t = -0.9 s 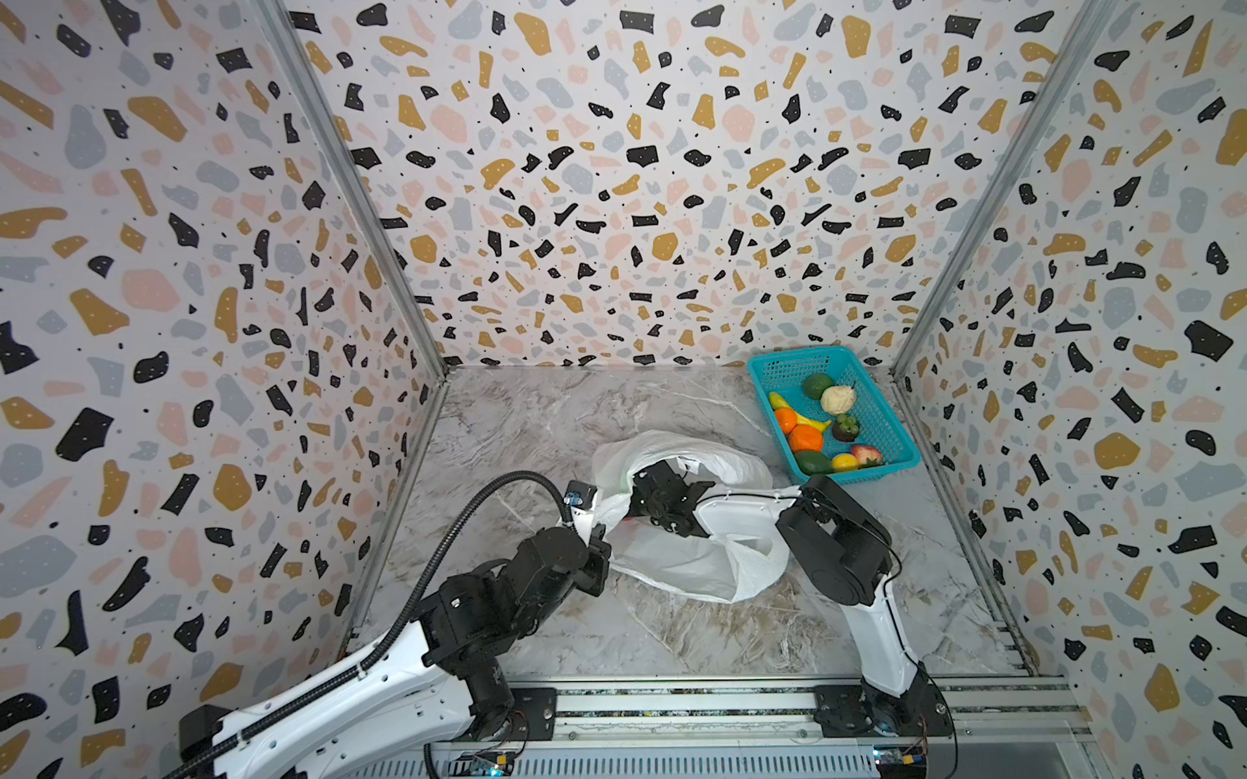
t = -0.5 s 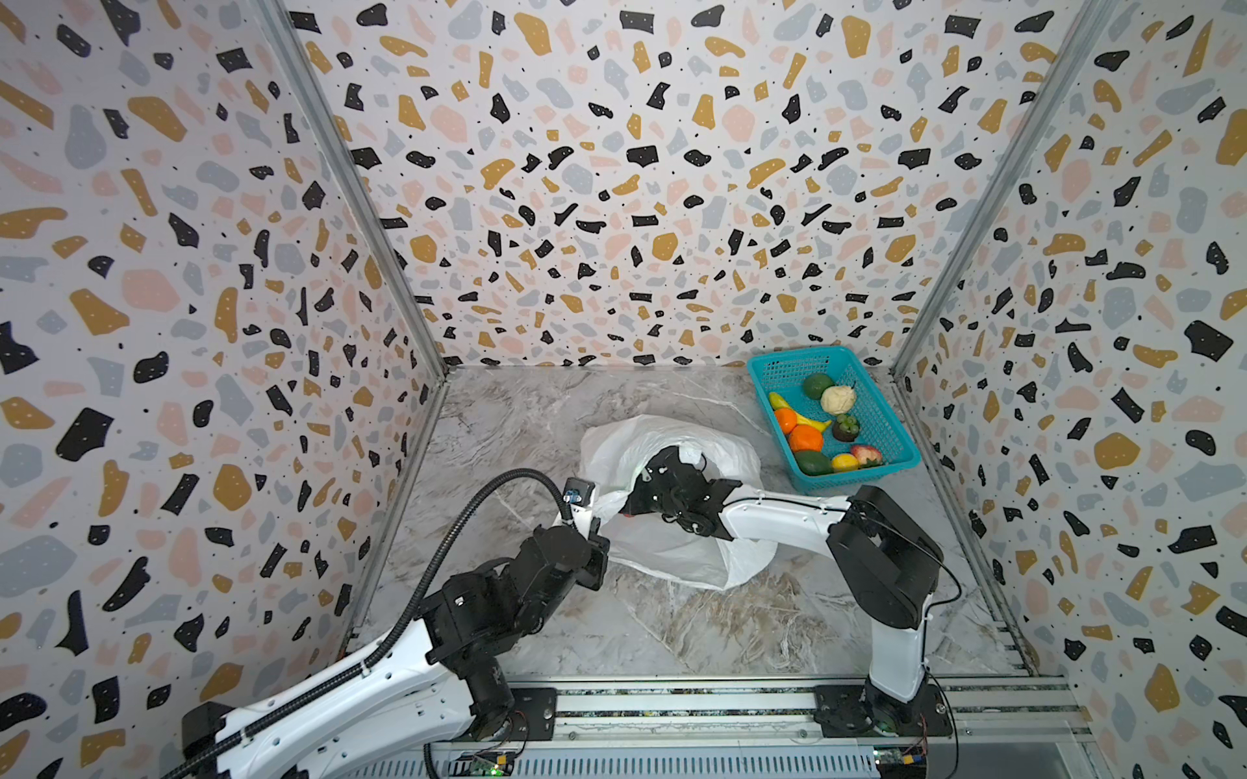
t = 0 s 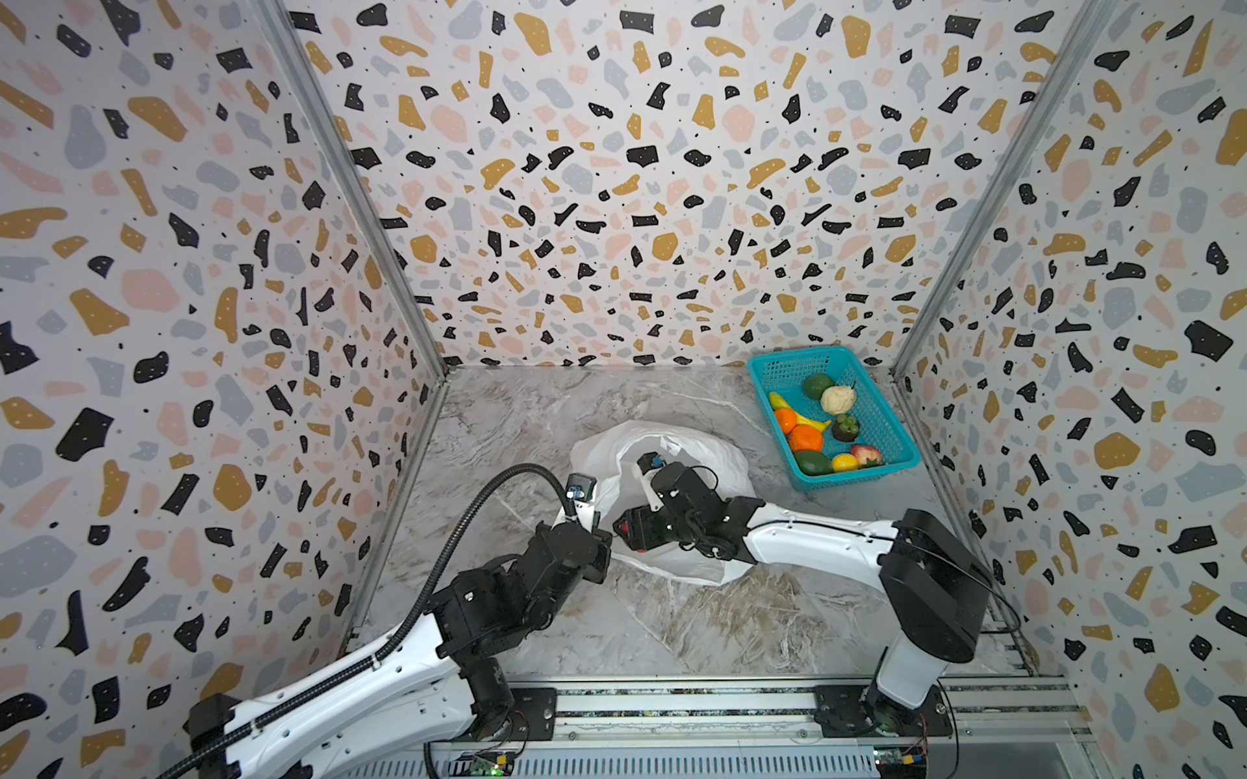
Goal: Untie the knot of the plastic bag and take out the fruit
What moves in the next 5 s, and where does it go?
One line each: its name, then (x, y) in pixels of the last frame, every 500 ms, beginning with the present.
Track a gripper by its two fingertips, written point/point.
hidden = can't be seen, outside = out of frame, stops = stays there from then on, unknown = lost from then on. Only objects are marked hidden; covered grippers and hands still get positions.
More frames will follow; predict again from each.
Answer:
white plastic bag: (664, 502) (668, 501) (670, 501) (670, 501) (670, 501) (670, 499) (669, 493) (658, 469) (654, 440) stops
red fruit: (627, 528) (659, 506) (705, 464) hidden hidden (834, 442) (836, 442) hidden hidden hidden (836, 442)
robot's left gripper: (599, 516)/(599, 516) (597, 514)/(597, 514) (597, 512)/(597, 512) (597, 510)/(597, 510) (598, 507)/(598, 507) (598, 507)/(598, 507) (592, 483)/(592, 483) (587, 452)/(587, 452) (592, 425)/(613, 429) (571, 457)/(618, 468) (502, 486)/(557, 485)
robot's right gripper: (616, 526)/(641, 519) (644, 500)/(670, 494) (724, 426)/(748, 430) (805, 394)/(829, 406) (813, 408)/(839, 420) (815, 402)/(850, 416) (809, 391)/(846, 404) (800, 419)/(838, 433) (801, 424)/(841, 439) (795, 441)/(837, 452) (802, 460)/(845, 463)

